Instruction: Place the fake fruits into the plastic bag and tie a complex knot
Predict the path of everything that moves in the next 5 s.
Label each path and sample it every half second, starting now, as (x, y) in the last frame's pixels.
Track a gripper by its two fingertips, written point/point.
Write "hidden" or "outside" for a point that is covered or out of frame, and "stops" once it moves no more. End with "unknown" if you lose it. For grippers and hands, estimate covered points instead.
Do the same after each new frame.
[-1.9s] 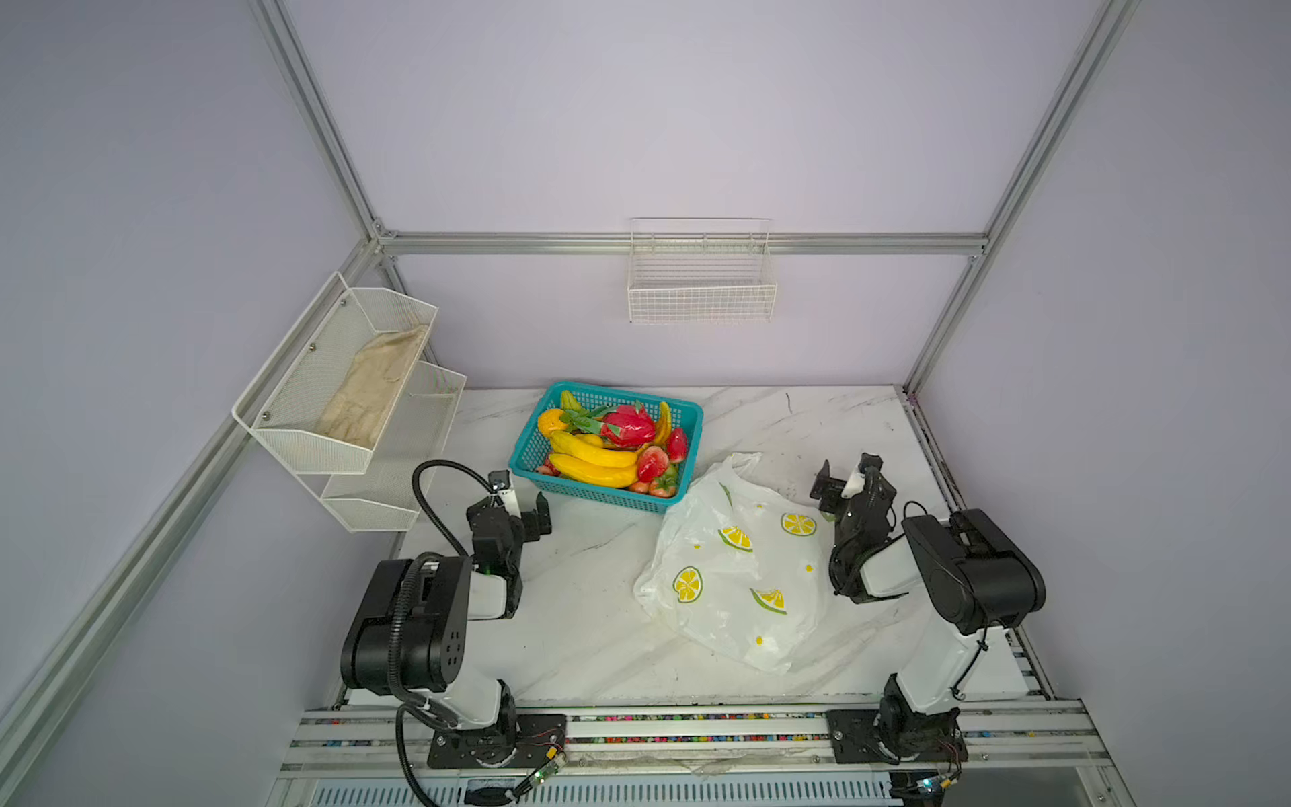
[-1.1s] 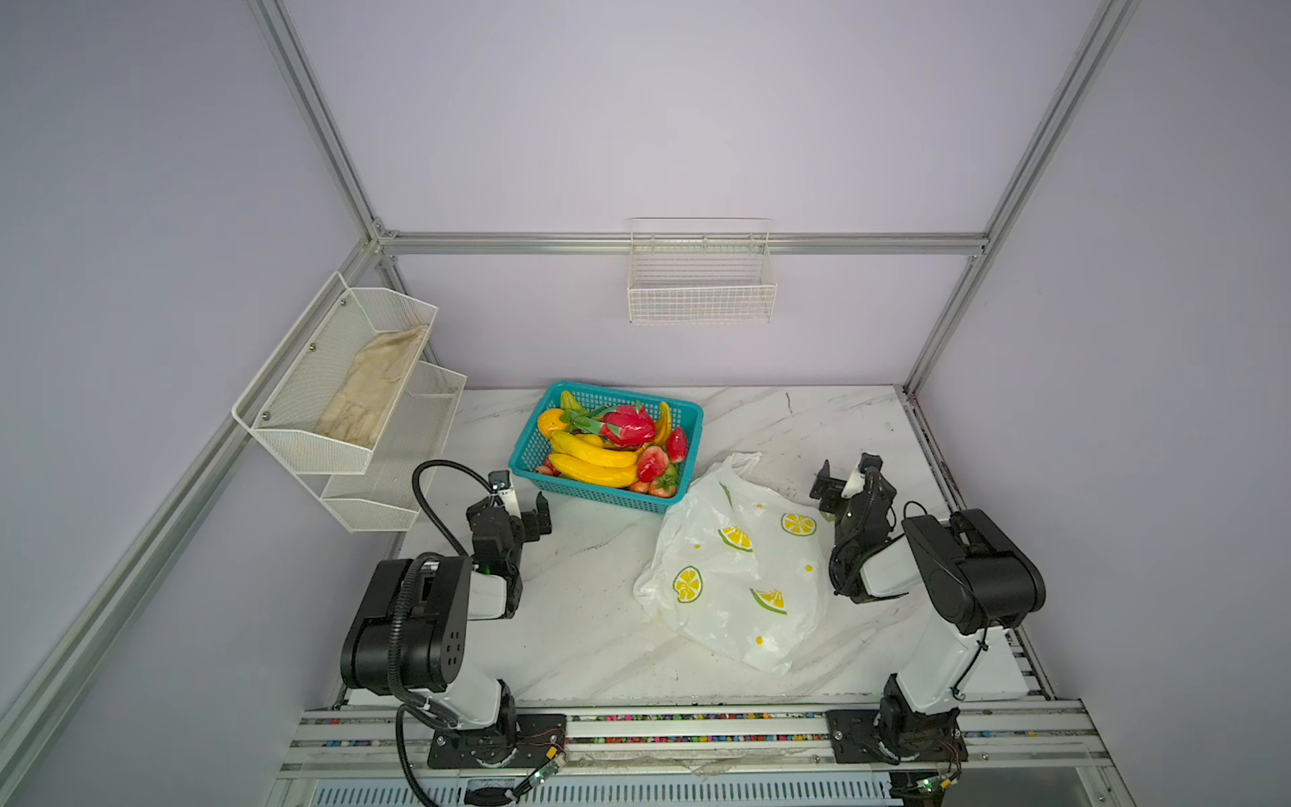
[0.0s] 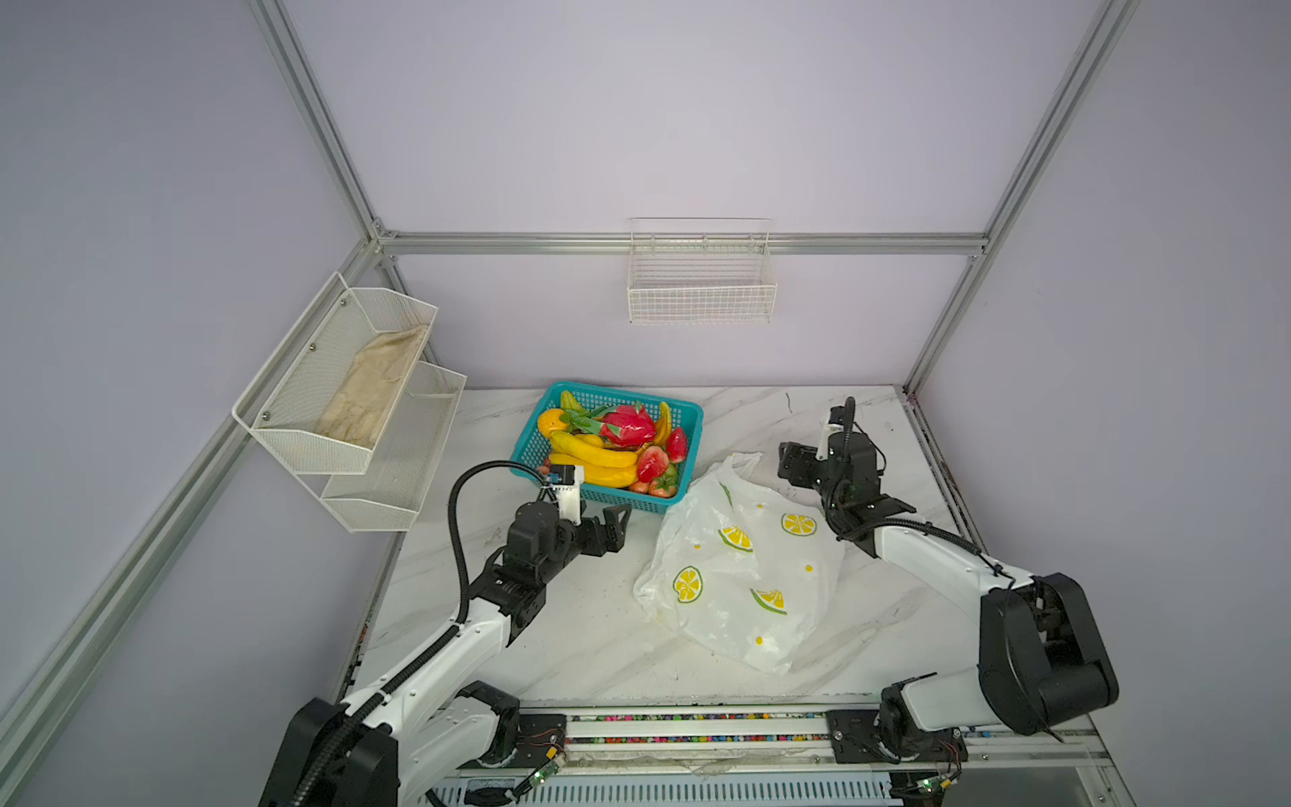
white lemon-print plastic bag: (740, 563) (744, 563) (781, 563) (821, 518) (819, 514) (823, 521) (836, 544) (829, 537) stops
robot's left gripper: (586, 503)/(628, 507) (653, 557)/(691, 569) (708, 576)/(746, 591) (779, 595)/(812, 625) (744, 572)/(780, 612) (690, 554)/(737, 585) (656, 536)/(708, 562) (646, 528)/(695, 554) (700, 523)/(726, 575) (710, 531)/(718, 580) (733, 549)/(734, 569)
robot's right gripper: (782, 446)/(819, 452) (786, 495)/(824, 504) (789, 502)/(820, 516) (774, 432)/(800, 445) (767, 430)/(811, 441) (769, 443)/(803, 449) (804, 479)/(805, 479) (787, 474)/(787, 474) (767, 484)/(767, 484) stops

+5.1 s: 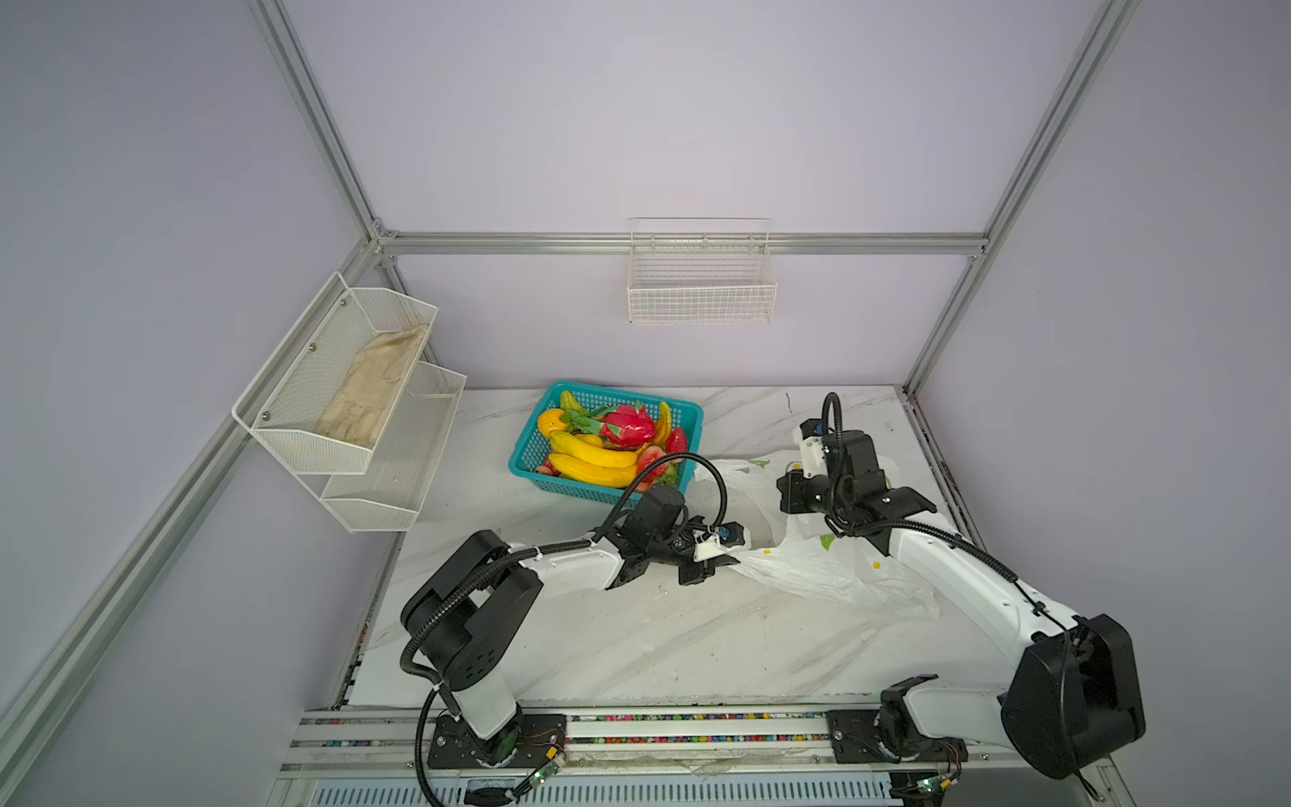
white lemon-print plastic bag: (825, 537) (825, 527) (832, 529) (844, 539) (834, 527) (797, 489) (787, 501) (784, 500) (780, 502) (762, 521) (758, 506)
robot's left gripper: (738, 555)/(739, 562) (752, 548)/(753, 549) (745, 551)/(745, 552) (741, 554)/(742, 555) (705, 536)/(725, 587) (650, 488)/(693, 515) (682, 468)/(718, 484) (701, 448)/(722, 456) (718, 431)/(719, 432) stops
robot's right gripper: (778, 483)/(779, 483) (767, 490)/(786, 488) (765, 507)/(799, 500) (794, 502)/(796, 501) (832, 441)/(833, 441) (810, 430)/(810, 430) (788, 434)/(788, 434) (777, 437)/(777, 437) (772, 457)/(788, 453) (740, 478)/(770, 467) (731, 490)/(764, 484)

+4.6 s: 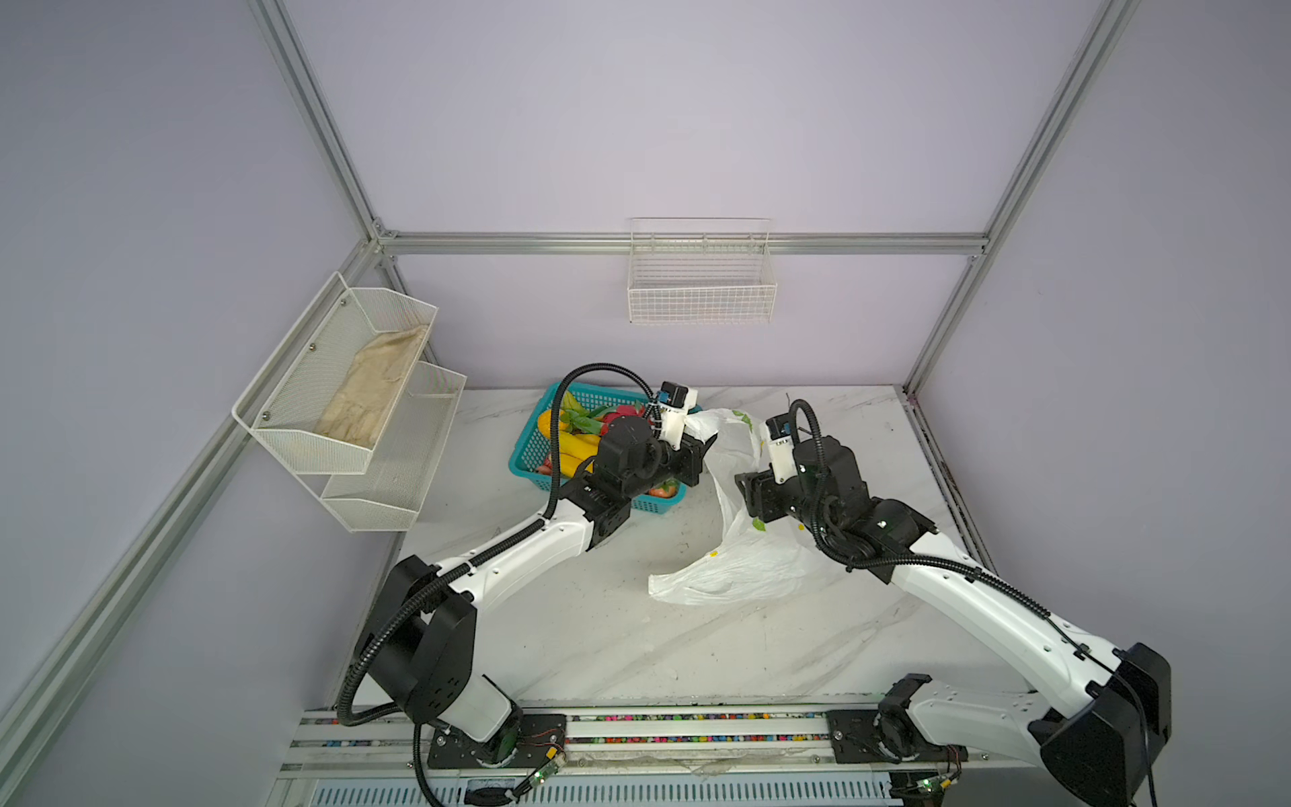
white lemon-print plastic bag: (758, 525) (758, 501) (758, 478) stops
robot's left gripper: (715, 434)/(716, 434) (711, 430)/(712, 430) (669, 433)/(687, 438) (611, 447)/(649, 459) (651, 482)/(676, 515) (643, 473)/(674, 507) (540, 432)/(576, 426) (537, 429)/(569, 415) (544, 425)/(573, 409) (552, 417)/(573, 406) (546, 401)/(568, 390)
robot's right gripper: (738, 478)/(770, 467) (746, 486)/(771, 484) (789, 457)/(790, 457) (777, 448)/(777, 448) (790, 425)/(790, 425) (792, 427)/(792, 427) (803, 428)/(803, 428) (789, 431)/(789, 431) stops

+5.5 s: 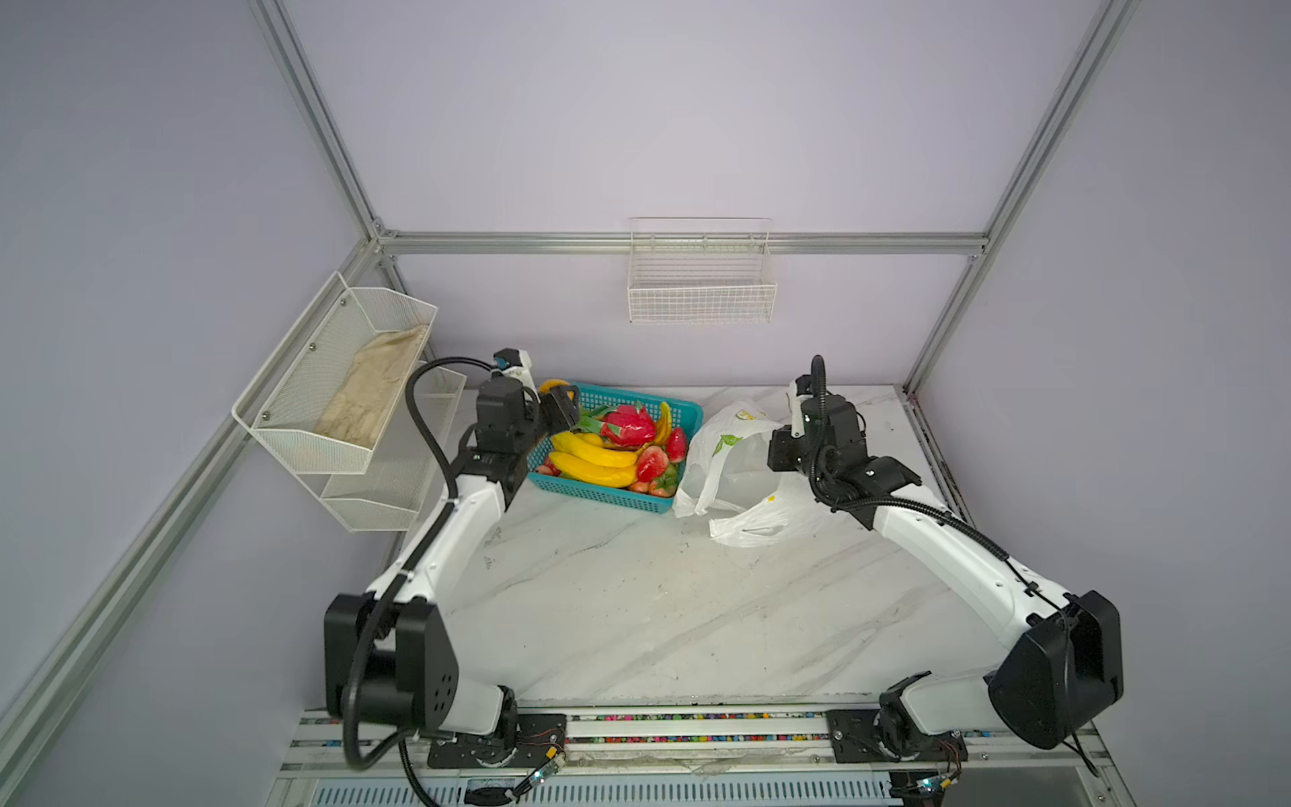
white lemon-print plastic bag: (746, 474) (746, 476) (748, 466) (740, 464) (751, 473) (767, 486) stops
yellow-orange fake fruit: (557, 395) (695, 478) (735, 485) (743, 481) (760, 482) (782, 484) stops
red-orange fake peach: (652, 464) (652, 464) (652, 464) (652, 464) hidden hidden (652, 464) (652, 464) (652, 464) (652, 464) (658, 430)
robot's left gripper: (551, 399)/(577, 391) (708, 470)/(731, 487) (733, 476)/(757, 492) (739, 479)/(763, 493) (736, 475)/(770, 494) (730, 462)/(755, 493) (636, 444)/(671, 459) (644, 437)/(672, 452) (647, 448)/(671, 462) (650, 451)/(669, 463) (657, 422)/(676, 433)
robot's right gripper: (781, 433)/(781, 433) (767, 438)/(768, 438) (765, 437)/(765, 437) (748, 458)/(748, 458) (760, 453)/(760, 453) (798, 457)/(798, 457) (811, 453)/(811, 453) stops

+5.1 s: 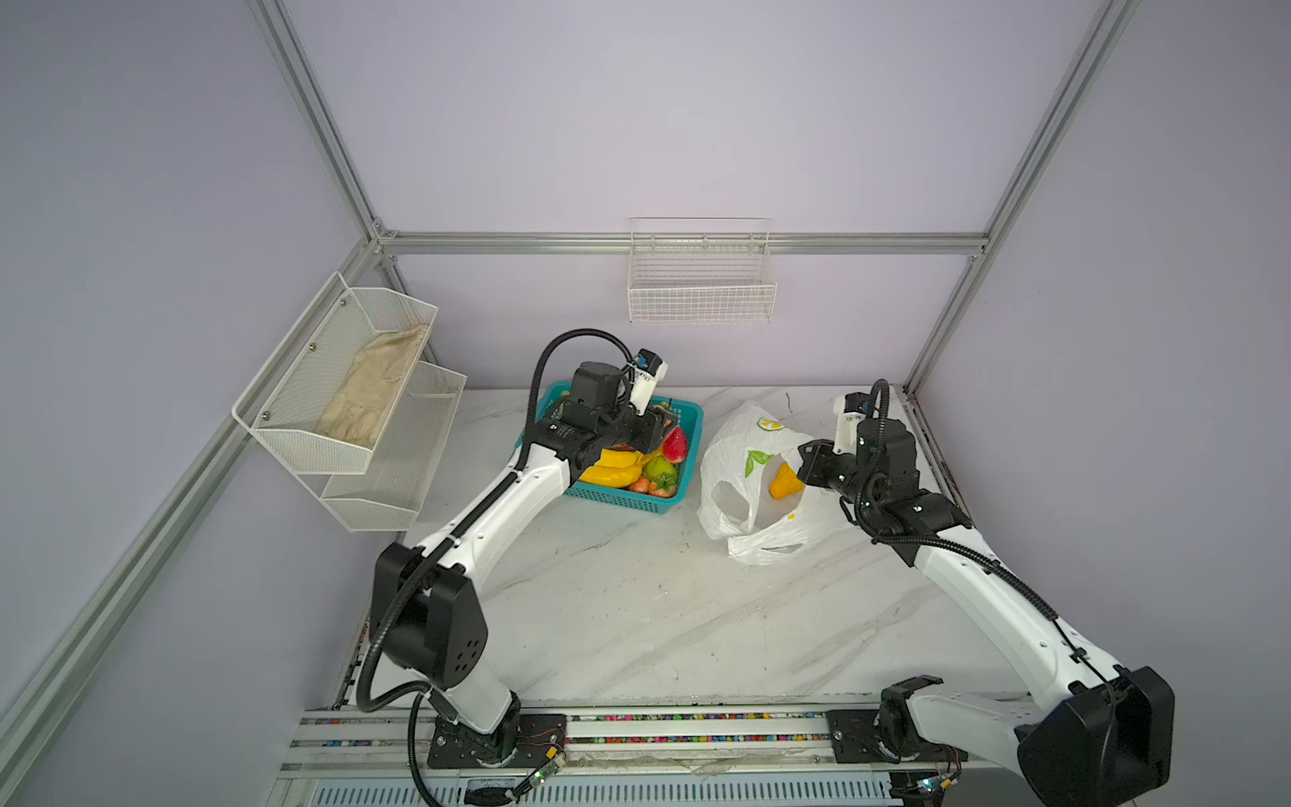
red-orange fake peach: (660, 422) (716, 462) (750, 484) (757, 492) (763, 495) (767, 495) (768, 498) (767, 500) (766, 503) stops
robot's left gripper: (656, 410)/(676, 421) (711, 445)/(729, 460) (753, 462)/(770, 477) (757, 484)/(774, 496) (761, 492)/(778, 502) (766, 493)/(783, 501) (762, 483)/(790, 497) (746, 473)/(774, 492) (708, 448)/(738, 470) (624, 409)/(663, 421) (647, 419)/(679, 431)
robot's right gripper: (802, 445)/(803, 445) (792, 448)/(792, 448) (782, 448)/(782, 449) (774, 444)/(774, 444) (773, 446)/(773, 446) (770, 449)/(770, 449) (773, 447)/(773, 447) (789, 446)/(789, 446) stops

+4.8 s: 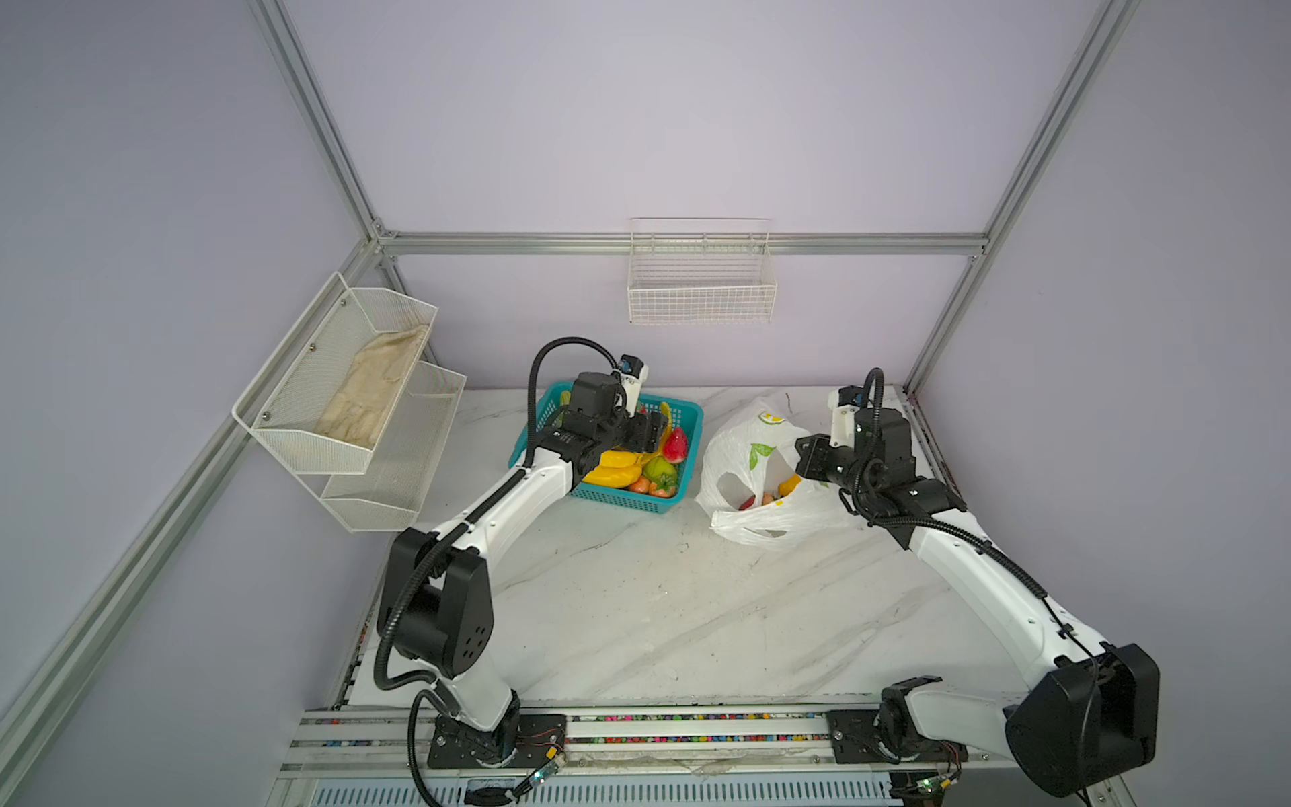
small red fake fruit: (678, 444) (678, 444) (678, 444) (678, 444) (697, 432) (751, 492) (768, 487) hidden (771, 500) stops
robot's left gripper: (631, 409)/(667, 421) (660, 422)/(688, 433) (666, 440)/(687, 448) (671, 435)/(686, 440) (668, 422)/(684, 429) (746, 488)/(758, 499) (762, 484)/(775, 493) (755, 477)/(781, 490) (735, 465)/(763, 485) (688, 479)/(721, 496) (682, 480)/(713, 493)
robot's right gripper: (798, 442)/(799, 443) (797, 443)/(797, 443) (797, 443)/(797, 443) (796, 443)/(796, 443) (794, 443)/(795, 443) (778, 444)/(778, 444) (768, 444)/(769, 444) (772, 443)/(772, 443) (791, 440)/(791, 440) stops

